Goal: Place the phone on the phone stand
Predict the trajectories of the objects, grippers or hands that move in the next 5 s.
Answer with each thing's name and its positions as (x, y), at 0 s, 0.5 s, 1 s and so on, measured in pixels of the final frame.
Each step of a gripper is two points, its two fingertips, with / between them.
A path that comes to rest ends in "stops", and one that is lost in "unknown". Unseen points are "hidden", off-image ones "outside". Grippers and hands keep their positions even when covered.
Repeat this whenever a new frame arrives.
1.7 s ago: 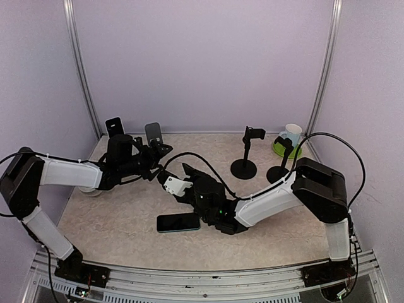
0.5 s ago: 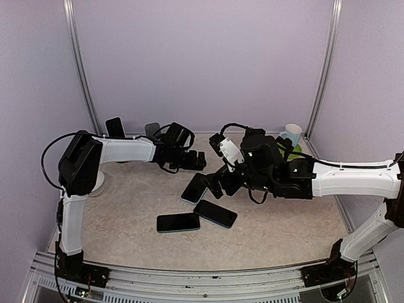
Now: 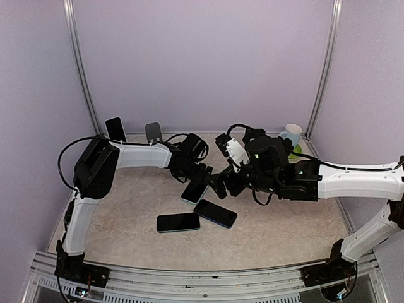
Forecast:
phone with light blue case: (195, 188) (195, 188) (195, 188) (191, 188) (182, 184) (177, 182) stops
robot's left gripper: (188, 174)/(209, 179) (191, 176)/(212, 182) (192, 178)/(212, 185) (192, 177)/(209, 183) (172, 152)/(186, 152) (166, 151)/(189, 149) (167, 176)/(189, 178) (168, 177)/(190, 181) (171, 177)/(191, 182) (174, 176)/(190, 180) (167, 175)/(189, 180)
robot's right gripper: (206, 179)/(230, 161) (206, 179)/(230, 162) (207, 180)/(230, 163) (207, 179)/(230, 162) (204, 183)/(226, 166) (199, 187)/(221, 171) (204, 186)/(226, 171) stops

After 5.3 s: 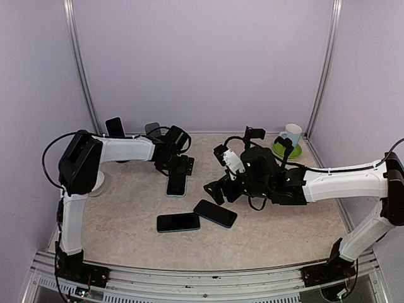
phone with light blue case: (177, 182) (177, 182) (177, 182) (176, 184) (175, 185) (175, 180) (173, 178) (172, 177) (171, 175) (171, 173) (176, 166)
robot's left gripper: (168, 166)/(190, 170) (168, 171)/(190, 174) (169, 172)/(189, 174) (170, 172)/(188, 174) (168, 173)/(186, 176) (167, 162)/(185, 162) (163, 162)/(182, 162) (161, 162)/(179, 161) (159, 162)/(178, 161) (157, 160)/(176, 157) (137, 140)/(161, 131)
robot's right gripper: (205, 187)/(227, 172) (206, 185)/(228, 170) (207, 187)/(229, 172) (207, 186)/(229, 171) (208, 186)/(230, 171) (202, 185)/(222, 171) (189, 198)/(205, 186) (173, 189)/(188, 179) (171, 187)/(182, 179) (172, 185)/(173, 184) (179, 180)/(180, 179)

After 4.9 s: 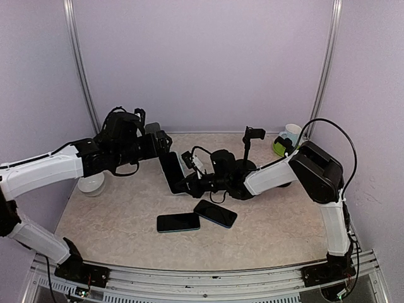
phone with light blue case: (173, 172) (182, 160) (190, 161) (192, 161) (189, 159) (188, 159) (186, 161) (186, 162) (176, 162) (155, 152) (147, 141)
robot's left gripper: (146, 147)/(171, 141) (129, 139)/(152, 130) (118, 148)/(140, 140) (122, 149)/(144, 139) (148, 149)/(170, 140) (166, 147)/(187, 139) (169, 148)/(190, 140) (172, 148)/(188, 141) (164, 148)/(181, 142) (141, 136)/(159, 130) (133, 130)/(151, 126)
robot's right gripper: (176, 185)/(178, 185) (186, 169)/(188, 168) (195, 176)/(196, 175) (196, 176)/(197, 175) (192, 175)/(194, 174) (190, 173)/(191, 172) (187, 176)/(188, 175) (186, 177)/(188, 175) (175, 176)/(192, 162) (188, 178)/(207, 164) (202, 183)/(221, 170)

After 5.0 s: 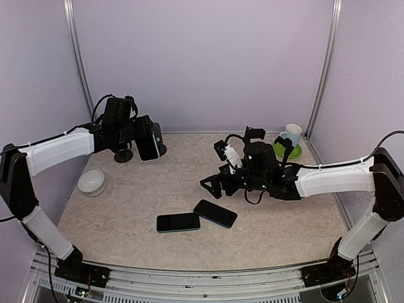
phone with light blue case: (146, 142) (148, 134) (149, 126) (151, 122) (152, 125) stops
robot's left gripper: (133, 129)/(151, 125) (135, 122)/(153, 118) (138, 113)/(155, 110) (140, 111)/(156, 108) (141, 114)/(157, 111) (142, 117)/(158, 113) (143, 117)/(159, 114) (143, 117)/(159, 114) (143, 117)/(159, 114) (143, 118)/(161, 115) (143, 120)/(163, 116)
robot's right gripper: (202, 182)/(220, 170) (204, 183)/(223, 170) (206, 183)/(226, 171) stops

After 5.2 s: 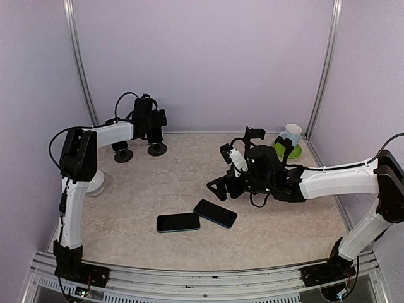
black clamp phone stand: (246, 154) (246, 154) (246, 154) (246, 154) (246, 154) (246, 154) (246, 154) (246, 154) (246, 154) (236, 159) (220, 168)
robot's left gripper: (143, 120)/(163, 116) (140, 106)/(161, 100) (159, 124)/(182, 123) (190, 172)/(214, 178) (200, 176)/(224, 182) (200, 175)/(224, 181) (194, 169)/(219, 175) (188, 167)/(212, 171) (184, 168)/(208, 171) (172, 160)/(196, 161) (161, 155)/(184, 154)
robot's right gripper: (208, 185)/(228, 173) (208, 185)/(228, 172) (214, 172)/(235, 161) (226, 150)/(247, 138) (240, 131)/(262, 123) (245, 128)/(266, 123) (261, 124)/(275, 123) (260, 131)/(269, 130) (261, 131)/(263, 131) (248, 131)/(250, 131) (232, 140)/(233, 140)

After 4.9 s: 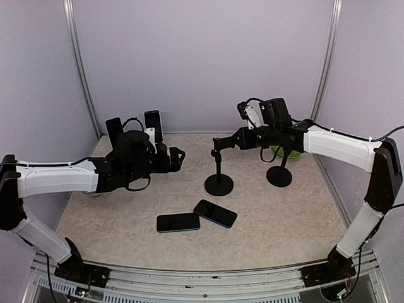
robot's left gripper: (160, 155)/(184, 154) (173, 147)/(197, 146) (177, 149)/(200, 149) (163, 156)/(186, 155) (157, 163)/(179, 160) (166, 178)/(186, 175) (175, 186)/(194, 182) (176, 185)/(195, 181) (174, 177)/(193, 174) (171, 173)/(191, 169) (171, 173)/(190, 169)
robot's right gripper: (232, 139)/(233, 139) (232, 142)/(233, 142) (232, 143)/(238, 141) (226, 136)/(247, 126) (233, 188)/(248, 172) (223, 219)/(238, 203) (222, 225)/(238, 209) (220, 228)/(235, 211) (221, 225)/(231, 212) stops

